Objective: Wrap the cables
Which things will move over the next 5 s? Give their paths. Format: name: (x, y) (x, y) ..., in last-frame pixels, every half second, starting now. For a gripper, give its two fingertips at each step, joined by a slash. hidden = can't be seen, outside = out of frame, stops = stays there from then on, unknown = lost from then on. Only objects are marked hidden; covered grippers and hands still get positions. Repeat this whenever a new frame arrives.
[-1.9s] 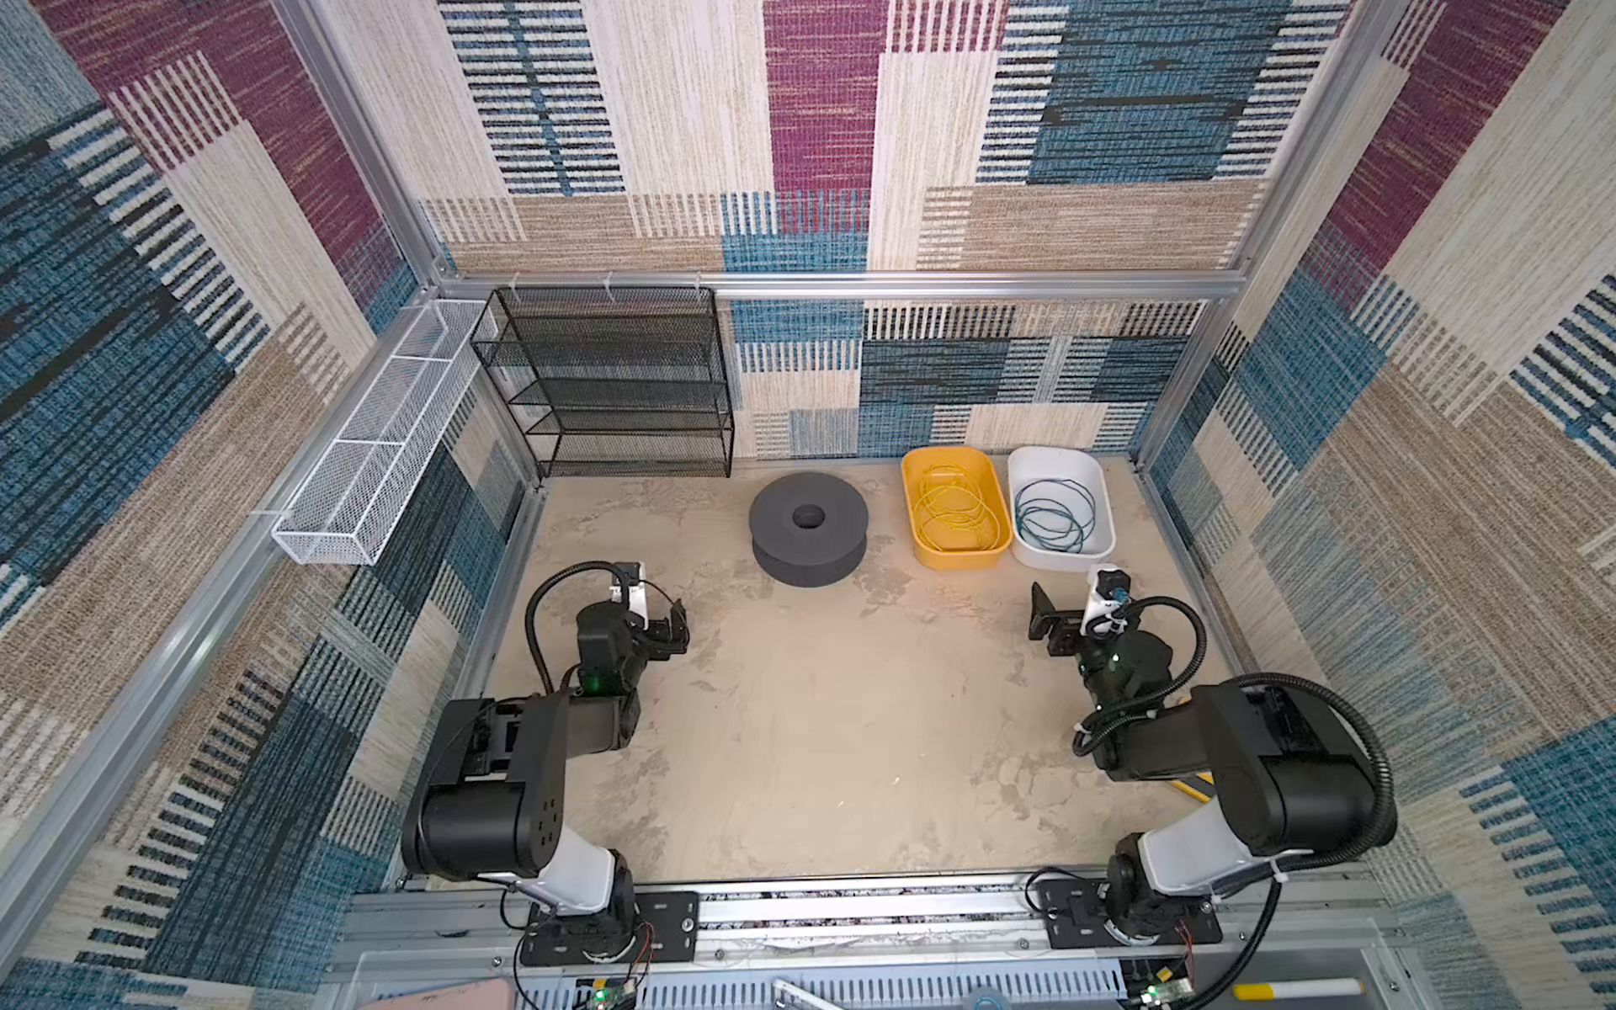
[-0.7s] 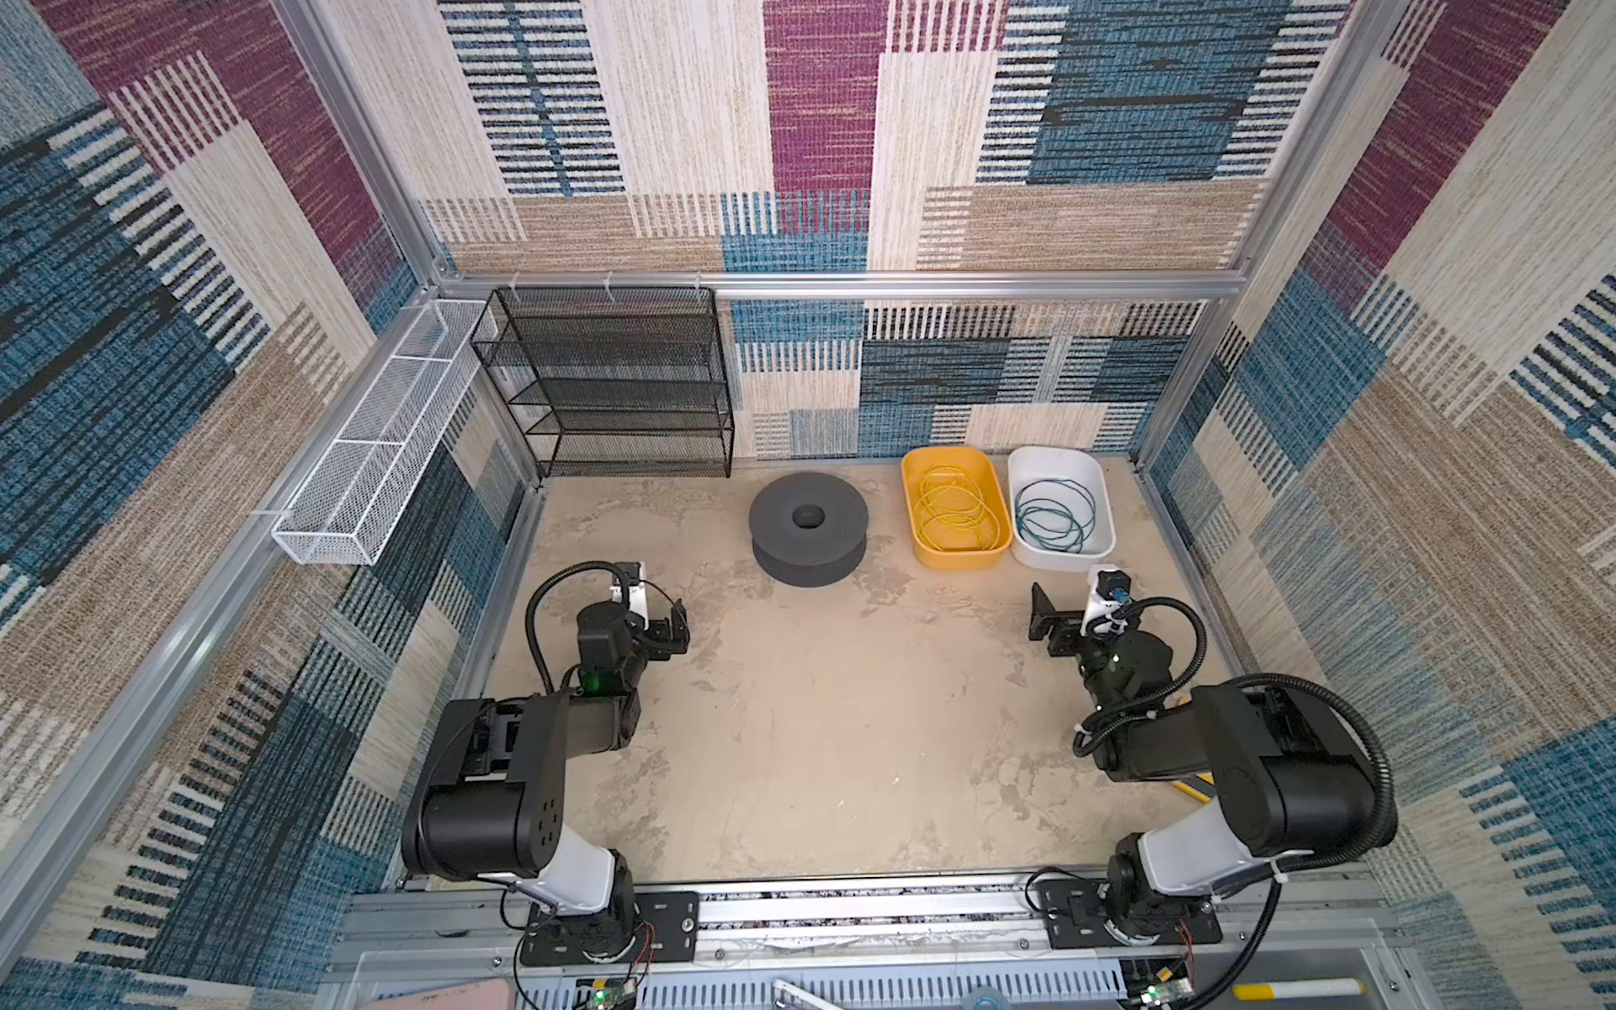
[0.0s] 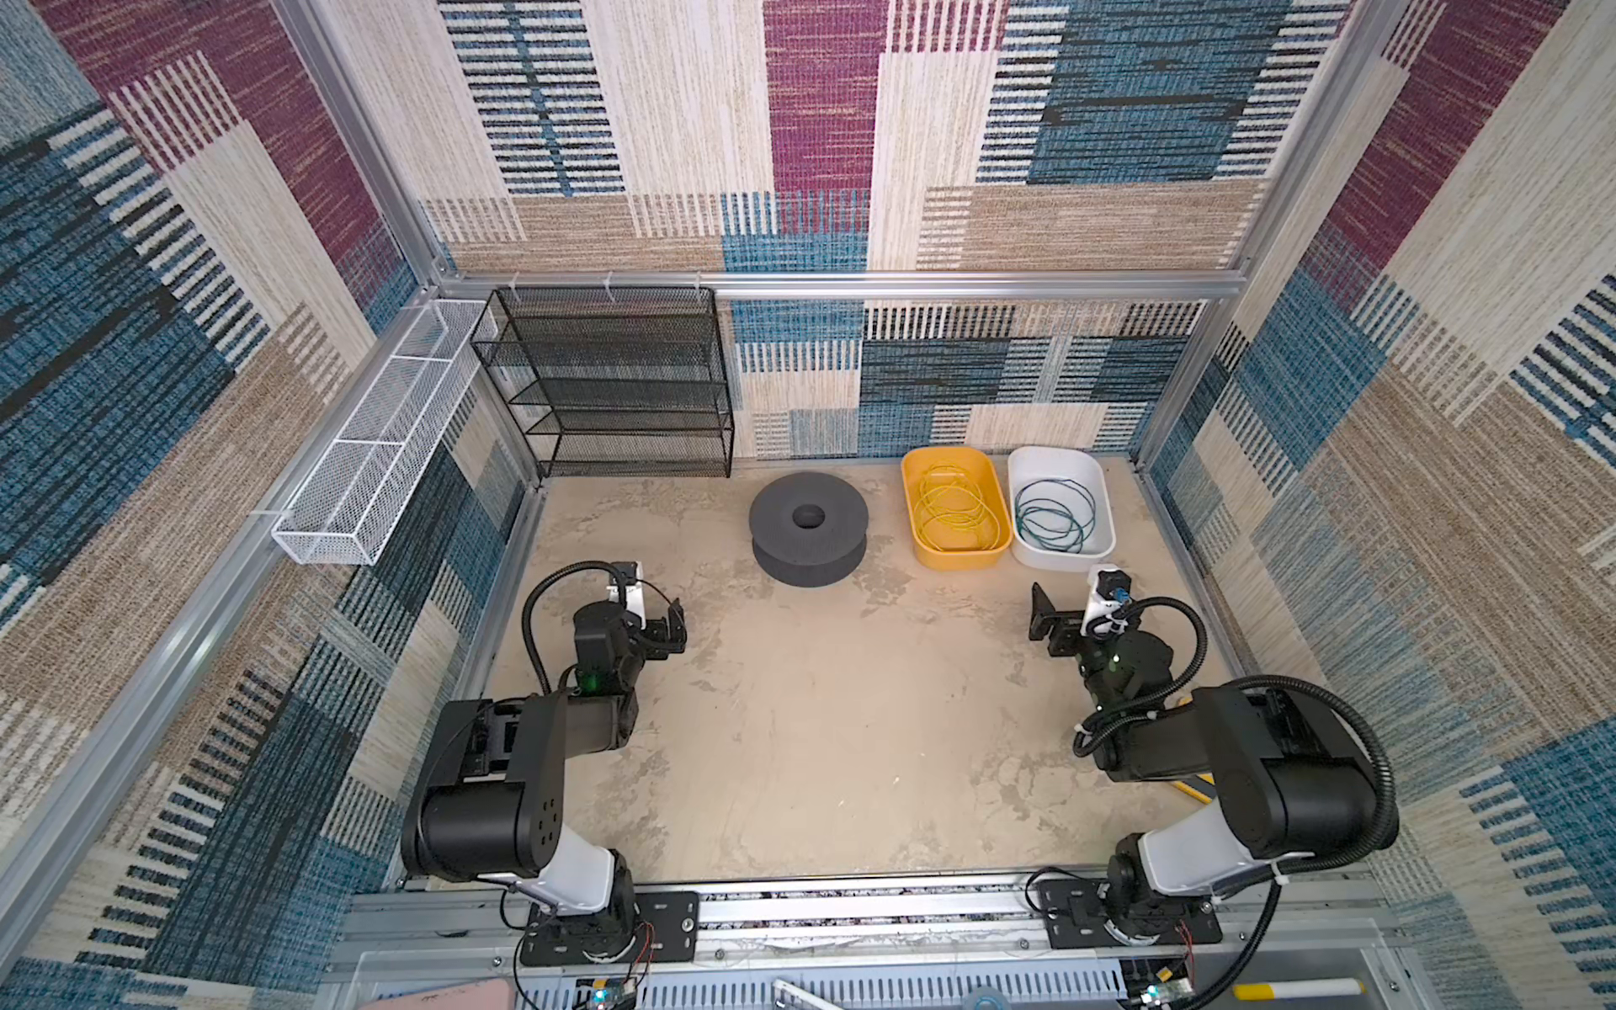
dark grey spool: (808, 528) (808, 528) (808, 528) (808, 528) (808, 528) (808, 528) (808, 528) (808, 528) (808, 528) (802, 545) (848, 645)
robot's left gripper: (616, 601)/(677, 603) (593, 532)/(660, 521) (620, 610)/(659, 572) (661, 592)/(682, 561) (744, 556)/(757, 534) (748, 554)/(760, 533) (760, 551)/(769, 535) (767, 546)/(774, 534) (775, 534)/(777, 531) (770, 550)/(771, 549) (809, 662)/(809, 661)
robot's right gripper: (1036, 585)/(1101, 583) (1034, 457)/(1103, 459) (1021, 525)/(1078, 544) (1005, 572)/(1040, 584) (994, 586)/(1022, 595) (997, 590)/(1029, 599) (1003, 592)/(1036, 601) (1004, 591)/(1038, 599) (1000, 589)/(1032, 597) stops

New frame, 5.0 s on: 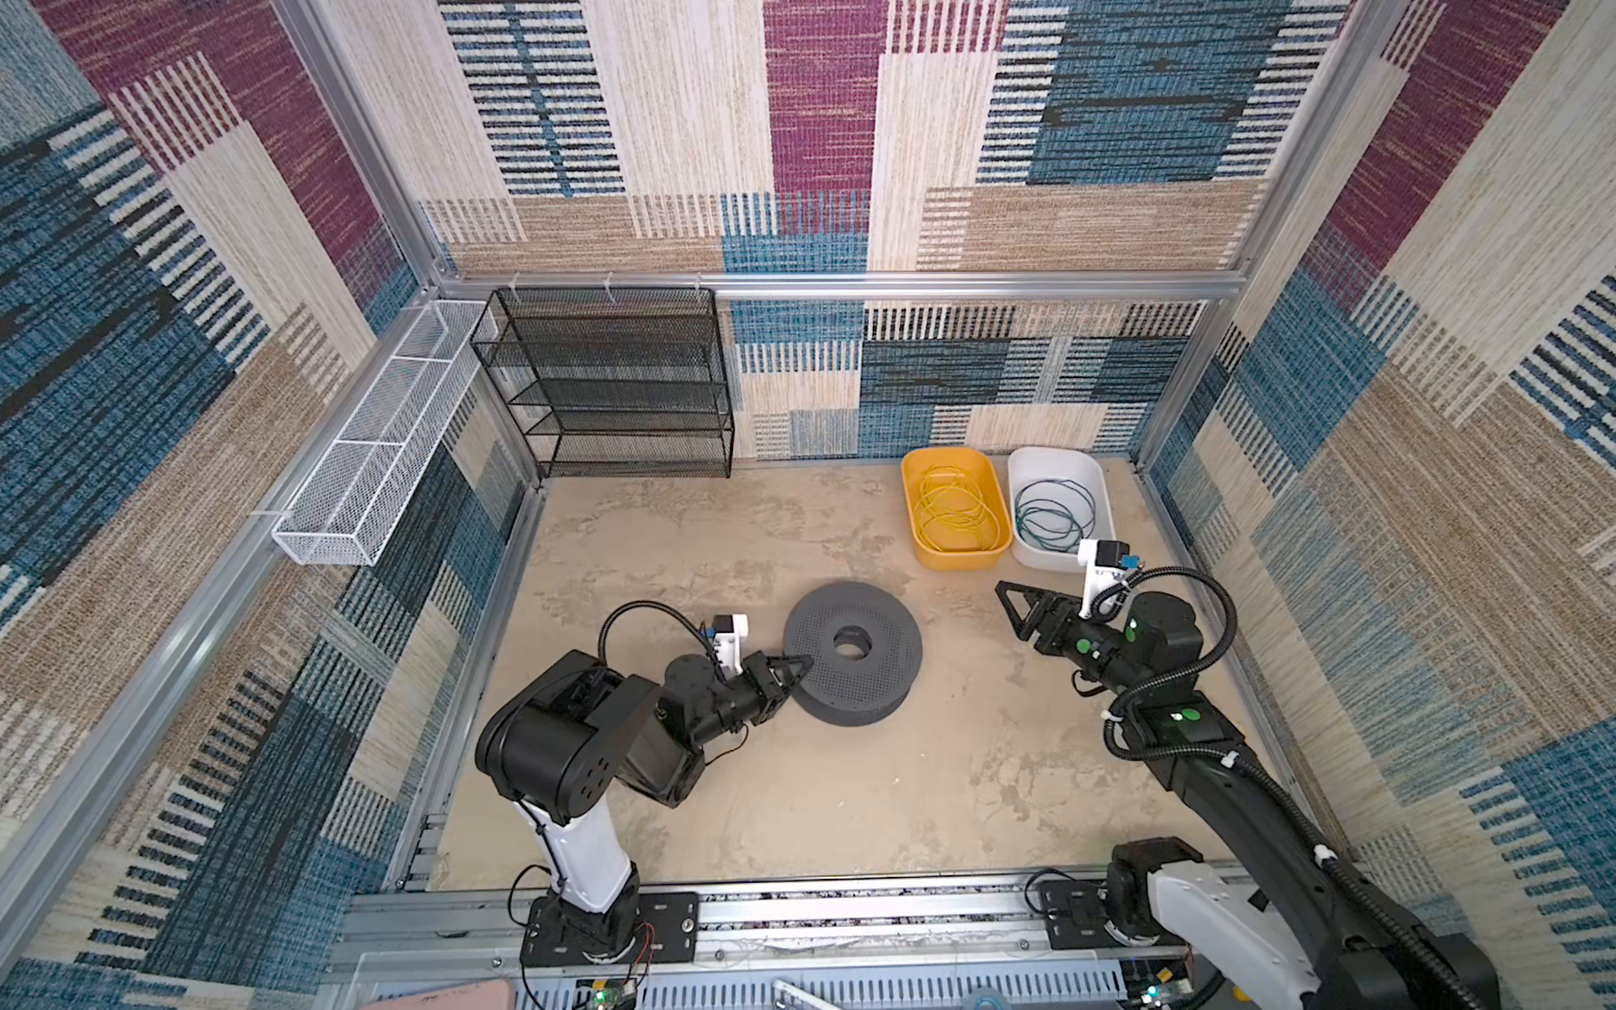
yellow cable: (952, 513) (952, 513) (952, 513) (952, 513) (952, 513) (952, 513) (952, 513) (952, 508) (965, 482) (949, 500) (919, 544)
robot's left gripper: (811, 665)/(812, 663) (827, 685)/(834, 677) (790, 648)/(812, 637) (674, 650)/(727, 630) (653, 685)/(709, 661) (667, 683)/(722, 662) (668, 679)/(724, 659) (669, 677)/(724, 657) (680, 654)/(734, 636) (727, 586)/(778, 578) (807, 561)/(845, 568)
robot's right gripper: (998, 585)/(1024, 591) (994, 592)/(1017, 599) (1002, 570)/(1029, 577) (985, 513)/(1002, 521) (946, 487)/(964, 496) (923, 503)/(935, 511) (920, 503)/(926, 507) (925, 498)/(927, 499) (936, 470)/(937, 470) (923, 488)/(924, 488) (878, 556)/(879, 555)

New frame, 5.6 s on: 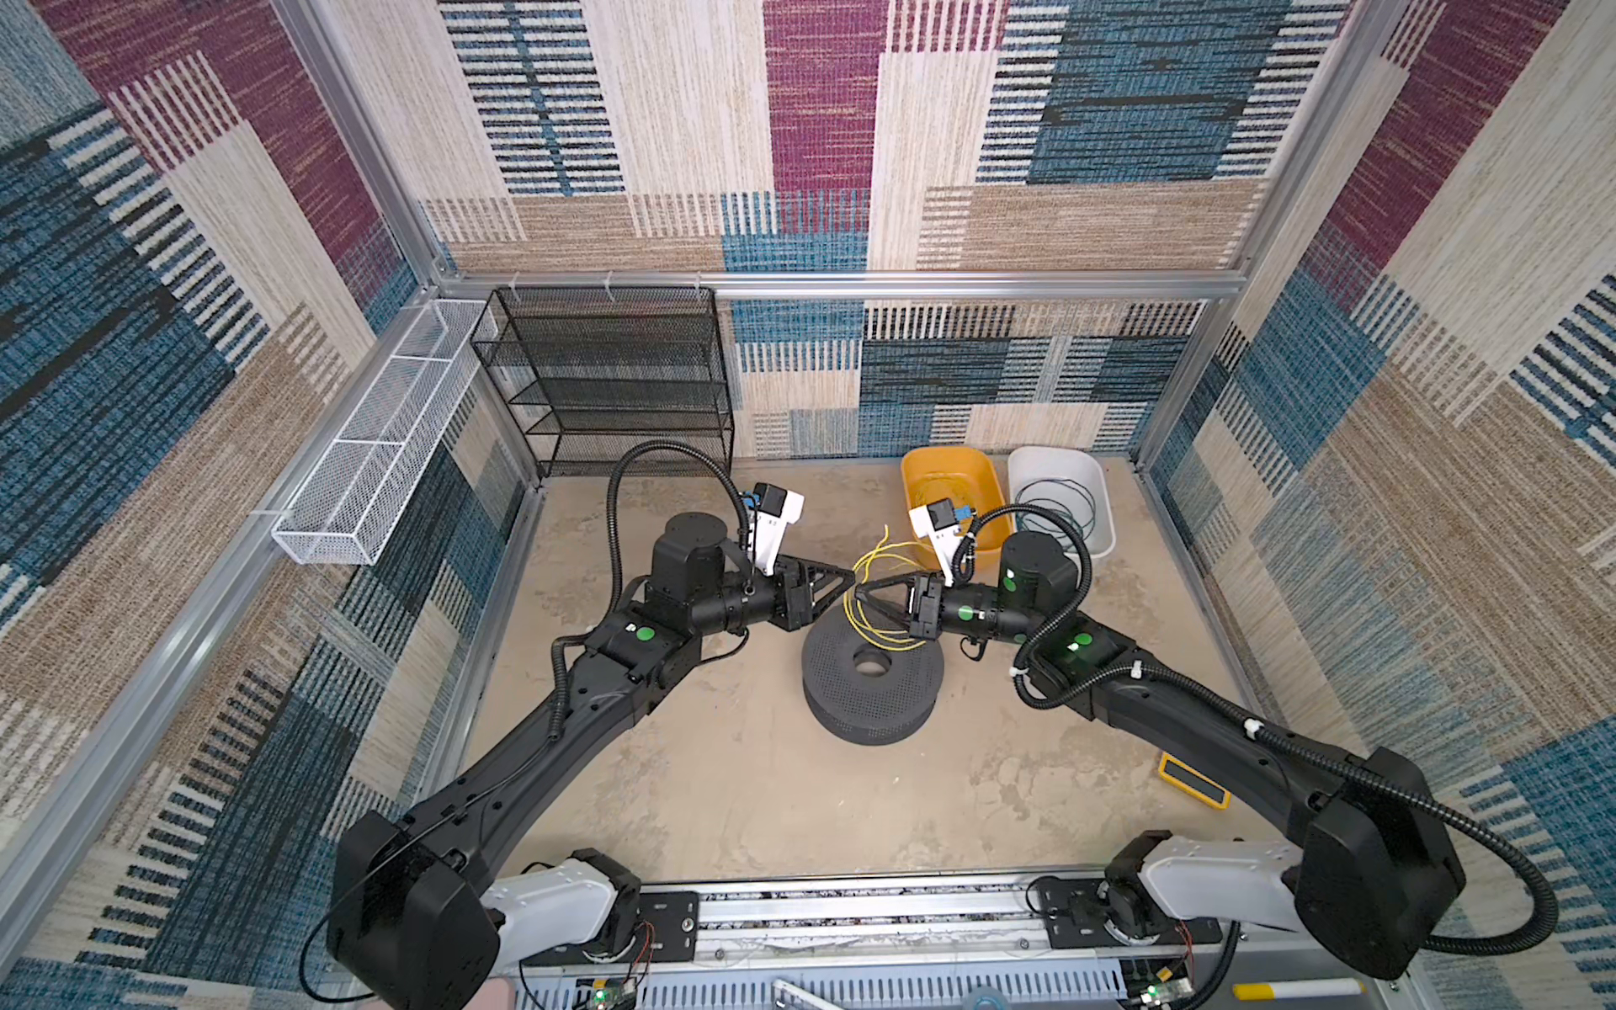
yellow cable: (884, 593) (884, 593) (869, 578) (867, 575) (865, 579) (864, 585) (865, 587) (867, 590) (867, 590) (861, 586) (885, 548)
robot's left gripper: (837, 573)/(854, 579) (854, 586)/(857, 587) (838, 576)/(839, 577) (829, 570)/(831, 570) (827, 585)/(829, 585) (831, 590)/(832, 591) (825, 586)/(836, 590) (736, 568)/(764, 562) (804, 563)/(827, 562) (827, 584)/(828, 584) (784, 605)/(786, 605)
robot's right gripper: (856, 592)/(857, 591) (854, 593)/(854, 592) (856, 602)/(866, 598) (920, 576)/(936, 572) (922, 561)/(942, 560) (900, 565)/(917, 562) (908, 555)/(910, 554) (920, 562)/(922, 562) (912, 572)/(913, 572) (910, 566)/(912, 566) (986, 484)/(988, 485)

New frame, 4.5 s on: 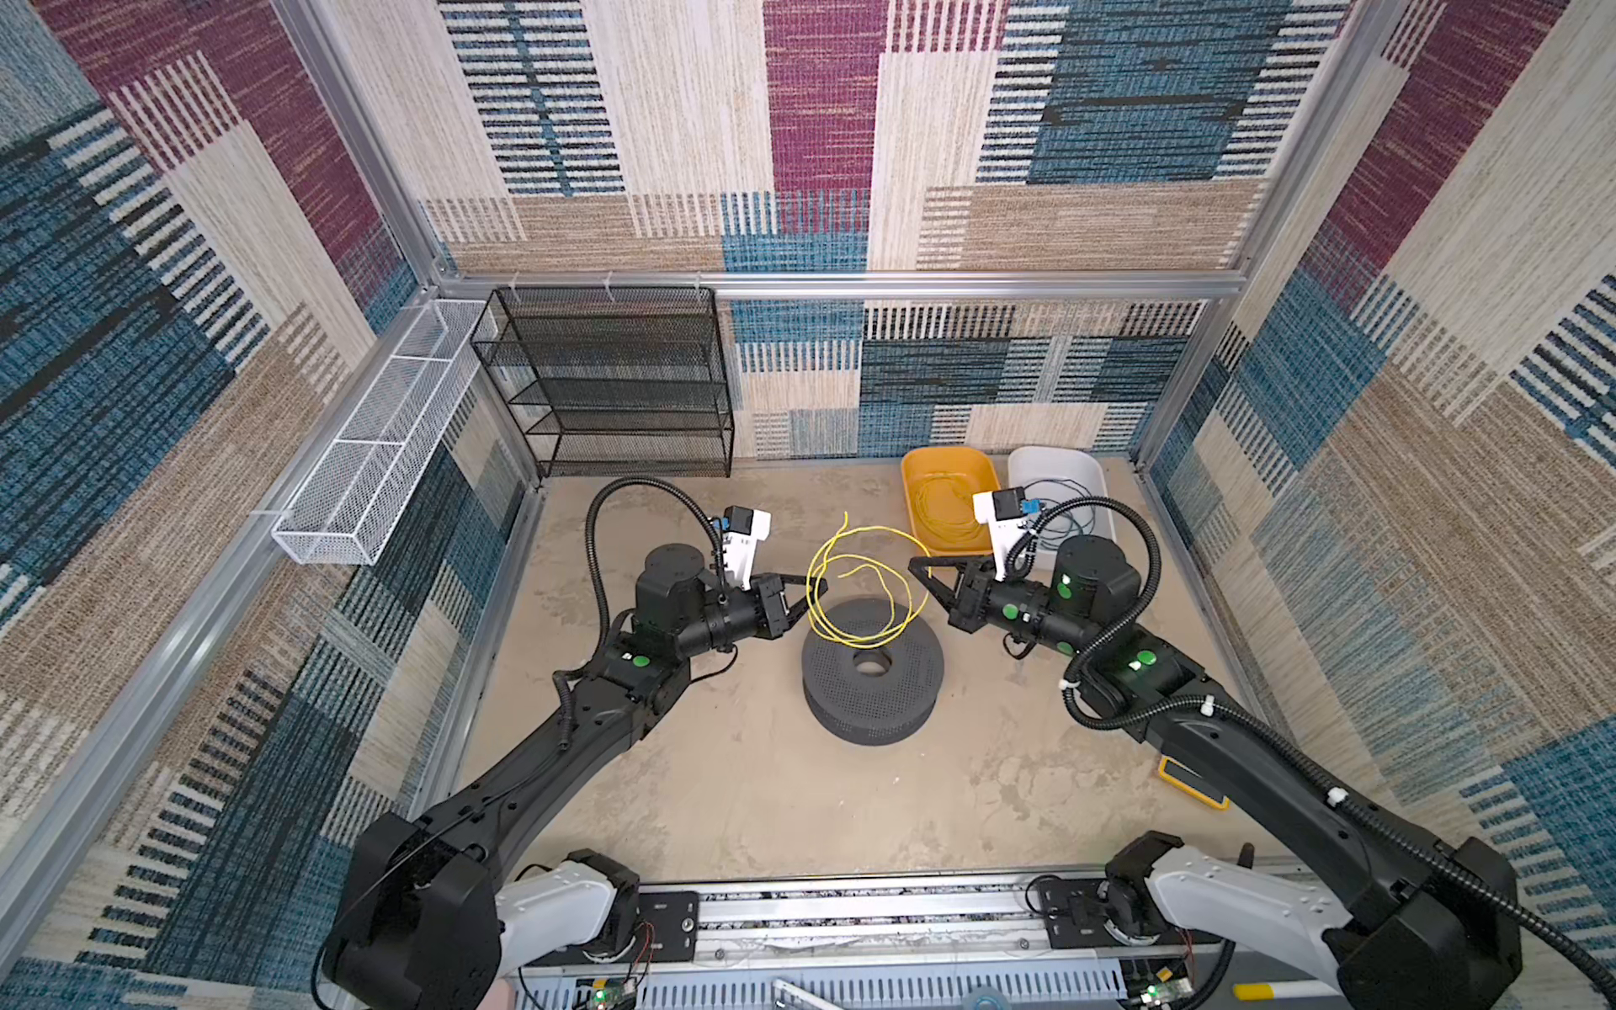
yellow cable: (861, 586) (886, 545) (871, 535) (852, 550) (843, 550) (837, 576) (842, 579) (841, 576) (818, 548) (789, 514) (768, 492)
robot's left gripper: (824, 585)/(826, 585) (782, 606)/(784, 606) (727, 612)/(729, 612) (705, 590)/(710, 589) (687, 557)/(727, 555) (789, 456)/(824, 472) (816, 487)/(843, 509) (820, 515)/(838, 531) (821, 527)/(824, 529) (767, 482)/(769, 483) (721, 457)/(723, 458)
robot's right gripper: (911, 564)/(912, 563) (990, 479)/(992, 479) (1039, 460)/(1041, 461) (969, 495)/(971, 495) (929, 505)/(931, 505) (892, 522)/(894, 521) (890, 530)/(892, 529) (890, 532)/(892, 531) (885, 531)/(887, 530) (880, 519)/(904, 506) (821, 540)/(835, 531)

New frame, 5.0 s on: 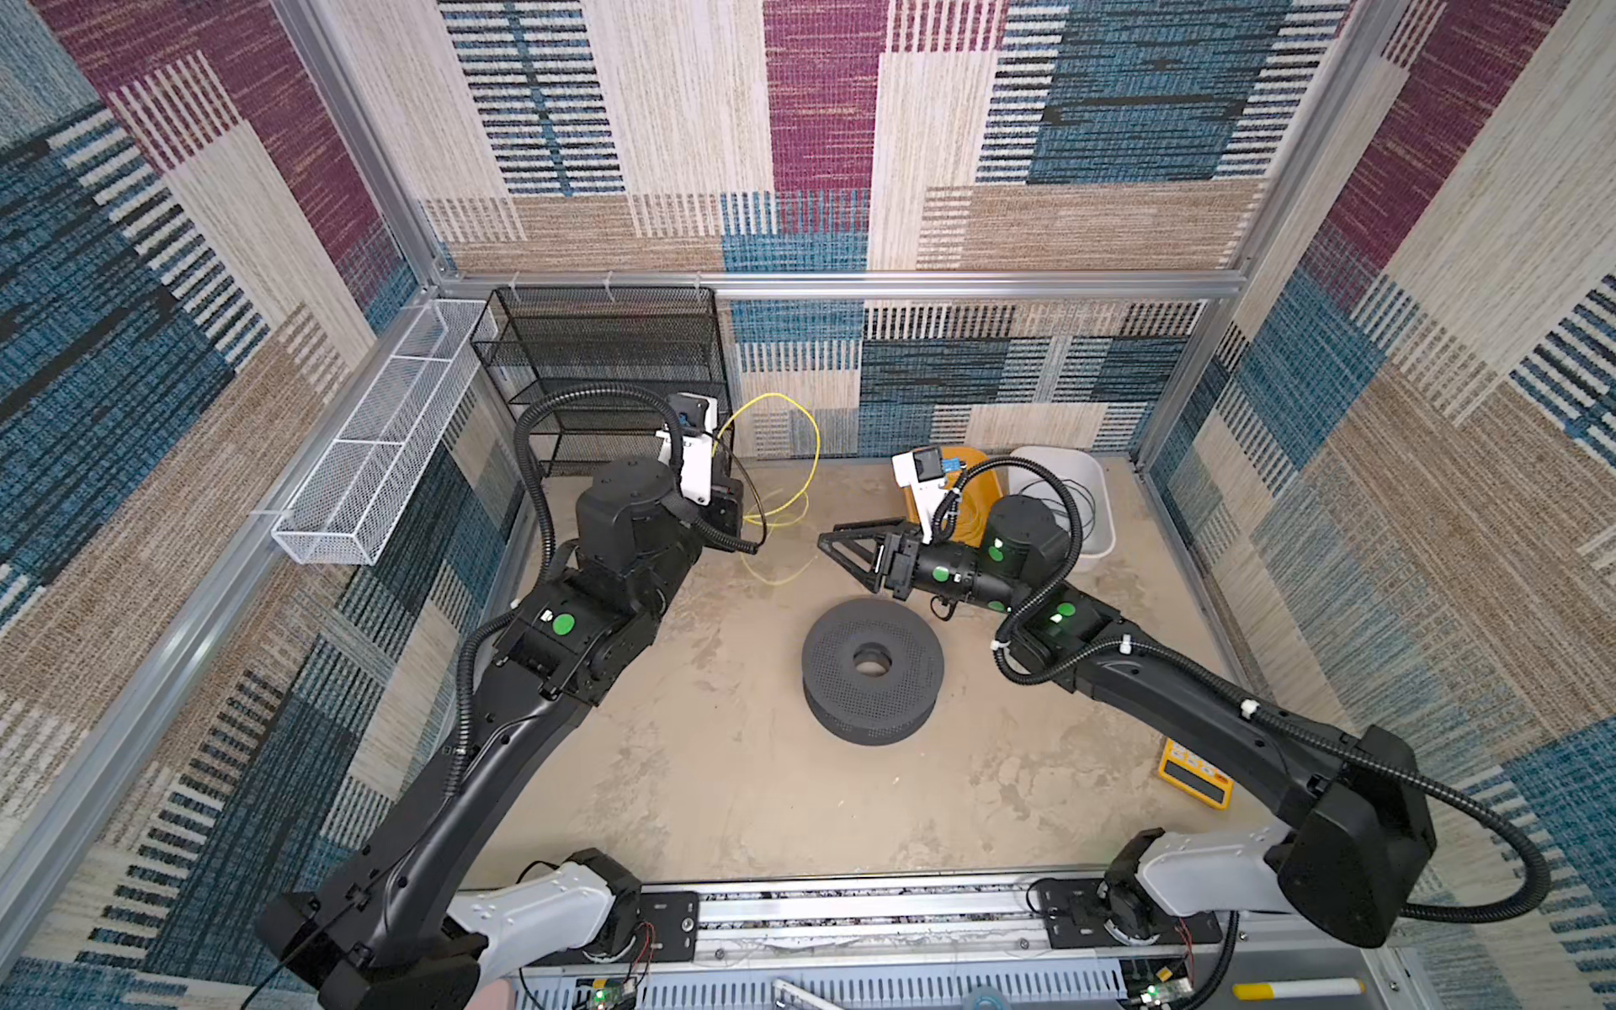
yellow cable: (768, 492) (760, 491) (761, 493) (766, 514) (772, 536) (747, 513) (768, 477) (773, 480) (771, 479) (773, 477) (771, 462)
robot's left gripper: (721, 457)/(723, 458) (712, 467)/(714, 467) (686, 461)/(689, 461) (692, 494)/(694, 495) (698, 519)/(700, 520) (690, 475)/(692, 475) (695, 480)/(697, 480) (698, 486)/(700, 486) (690, 497)/(692, 497) (689, 488)/(691, 489) (688, 480)/(690, 480)
robot's right gripper: (821, 540)/(835, 531) (770, 504)/(778, 505) (788, 507)/(789, 507) (876, 499)/(879, 498) (880, 497)/(909, 487) (842, 566)/(879, 543) (869, 520)/(884, 533) (868, 442)/(842, 477) (869, 430)/(842, 466) (887, 456)/(864, 491) (815, 480)/(834, 484)

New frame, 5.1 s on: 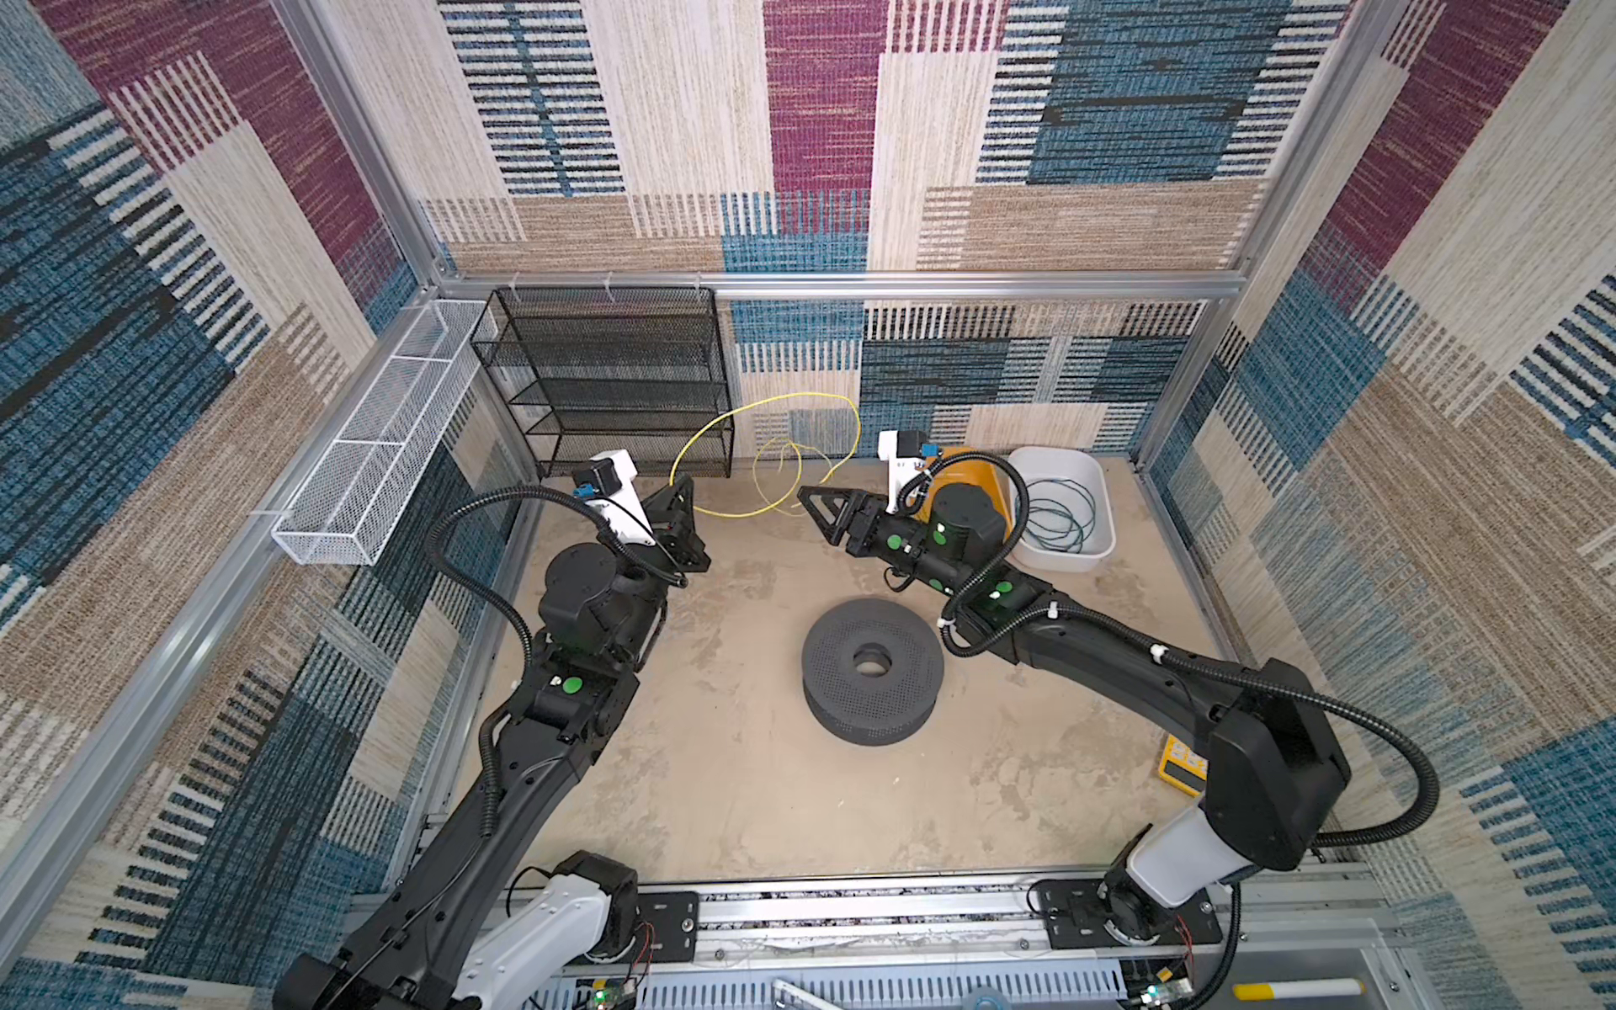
yellow cable: (770, 460) (770, 470) (780, 482) (775, 510) (779, 517) (782, 524) (776, 510) (782, 485) (791, 494) (802, 512) (808, 523)
robot's left gripper: (687, 478)/(689, 478) (687, 485)/(689, 485) (679, 487)/(681, 487) (652, 500)/(654, 500) (647, 497)/(649, 498) (656, 488)/(658, 489) (672, 493)/(674, 493) (704, 482)/(706, 482) (742, 486)/(744, 486) (759, 495)/(761, 496) (731, 519)/(764, 527)
robot's right gripper: (802, 490)/(824, 494) (798, 489)/(803, 489) (870, 488)/(872, 488) (950, 518)/(953, 518) (971, 533)/(974, 532) (981, 534)/(984, 533) (932, 538)/(957, 530) (907, 519)/(940, 514) (794, 456)/(812, 469) (758, 456)/(761, 459) (764, 444)/(765, 445)

